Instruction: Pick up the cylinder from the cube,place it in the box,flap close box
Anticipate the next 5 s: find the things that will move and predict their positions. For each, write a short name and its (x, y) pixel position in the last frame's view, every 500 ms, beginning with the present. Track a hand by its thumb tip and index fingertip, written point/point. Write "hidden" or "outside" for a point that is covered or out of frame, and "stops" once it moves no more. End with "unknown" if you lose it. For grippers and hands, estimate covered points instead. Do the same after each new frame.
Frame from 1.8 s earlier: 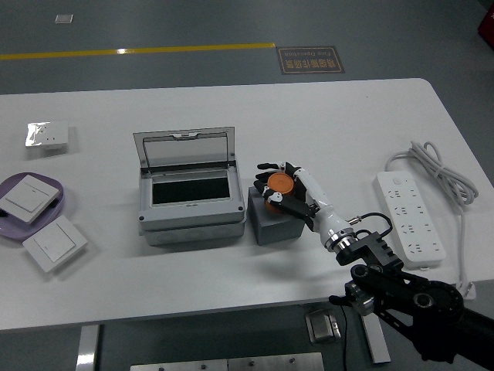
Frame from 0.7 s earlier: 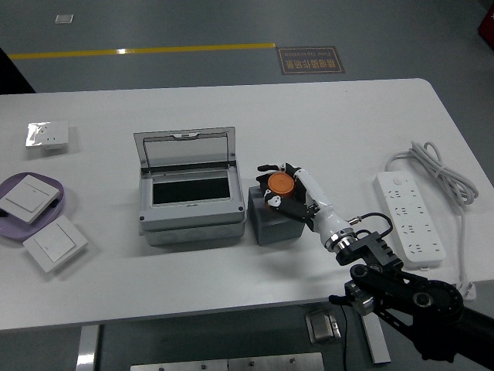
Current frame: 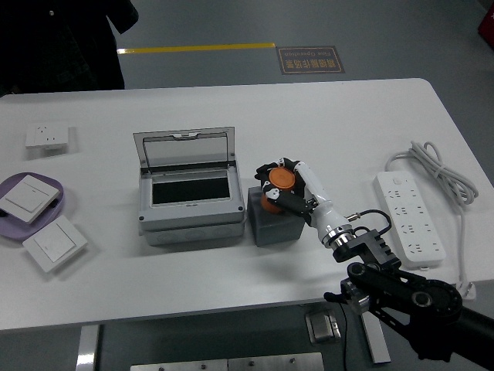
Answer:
orange cylinder: (276, 191) (228, 176) (199, 180) (202, 191) (208, 181) (206, 179) (202, 175) (202, 173) (202, 175) (194, 186) (181, 197)
white and black robot hand: (262, 180)/(257, 170) (208, 170)/(201, 163) (175, 181)/(168, 174) (182, 202)/(175, 189) (194, 194)/(185, 179) (191, 193)/(182, 177) (186, 188)/(177, 172) (186, 186)/(176, 171) (184, 187)/(175, 169) (179, 188)/(172, 164) (167, 172)/(162, 146)
human hand on the left: outside outside (110, 100)/(102, 121) (153, 132)/(135, 172) (157, 132)/(138, 175) (159, 132)/(138, 175) (162, 132)/(139, 175) (162, 132)/(139, 175) stops
human hand on the right: outside outside outside (211, 140)/(240, 167) (211, 136)/(239, 166) (211, 131)/(239, 165) (213, 130)/(239, 165) stops

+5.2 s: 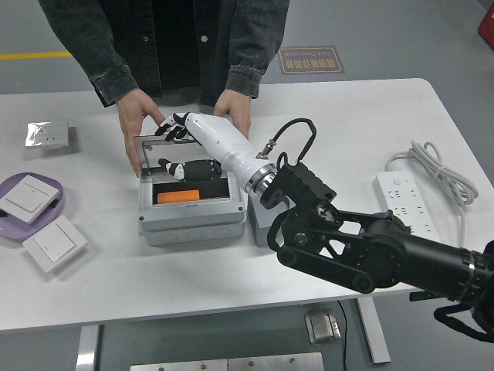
transparent box lid: (186, 151) (186, 153) (185, 155) (186, 165) (189, 180) stops
white and black robot hand: (160, 161)/(156, 134) (193, 121)/(196, 89) (192, 149)/(192, 123) (188, 175)/(188, 151) (198, 179)/(198, 155) (258, 123)/(262, 102) (305, 83)/(312, 63) (336, 96)/(344, 80) (350, 111)/(357, 97) (357, 110)/(363, 97) (370, 106)/(375, 94)
human hand on the left: (165, 127)/(139, 175) (168, 130)/(139, 175) (166, 131)/(139, 175) (166, 132)/(140, 175) (159, 132)/(139, 172) (45, 50)/(42, 79) outside outside outside outside outside
human hand on the right: (215, 126)/(240, 165) (214, 125)/(240, 170) (215, 126)/(240, 166) (218, 130)/(244, 163) (219, 134)/(245, 169) (168, 76)/(175, 80) outside outside outside outside outside

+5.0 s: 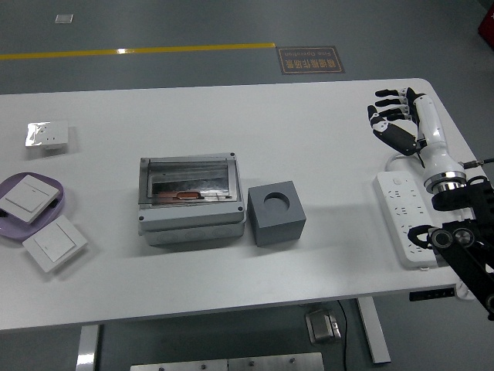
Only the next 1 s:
white and black robot hand: (370, 106)/(375, 94) (375, 102)/(380, 90) (384, 104)/(389, 93)

